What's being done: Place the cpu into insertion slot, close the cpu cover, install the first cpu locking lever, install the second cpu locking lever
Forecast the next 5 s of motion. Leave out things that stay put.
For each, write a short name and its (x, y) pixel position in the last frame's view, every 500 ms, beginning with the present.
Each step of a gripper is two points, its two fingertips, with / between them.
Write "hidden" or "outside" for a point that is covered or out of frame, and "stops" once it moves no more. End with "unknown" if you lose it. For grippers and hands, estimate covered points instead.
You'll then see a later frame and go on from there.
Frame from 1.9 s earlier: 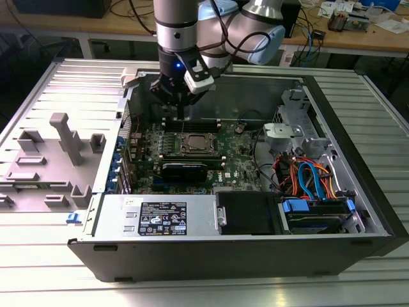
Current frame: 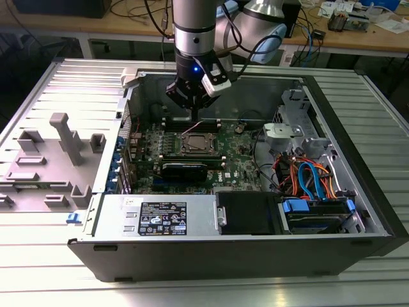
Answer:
gripper: (194, 119)/(194, 119) (194, 119)/(194, 119) (195, 120)/(194, 120) (195, 120)/(194, 120) (195, 120)/(194, 120) (195, 120)/(195, 120) (197, 121)/(196, 121) (199, 122)/(199, 122) (202, 123)/(202, 123) (202, 125)/(202, 125) (203, 127)/(203, 127)

